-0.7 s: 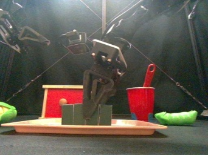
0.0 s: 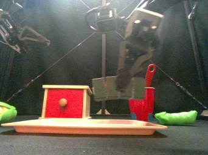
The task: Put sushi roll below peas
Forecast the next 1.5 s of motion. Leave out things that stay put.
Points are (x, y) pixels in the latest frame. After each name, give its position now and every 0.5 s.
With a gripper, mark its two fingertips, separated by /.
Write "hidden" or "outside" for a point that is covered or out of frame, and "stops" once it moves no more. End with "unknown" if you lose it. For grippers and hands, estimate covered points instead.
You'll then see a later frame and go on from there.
dark green sushi roll: (119, 89) (185, 94) (202, 102) (207, 118)
right gripper: (119, 91)/(120, 89) (204, 93)/(184, 96) (207, 102)/(200, 104) (207, 107)/(202, 109)

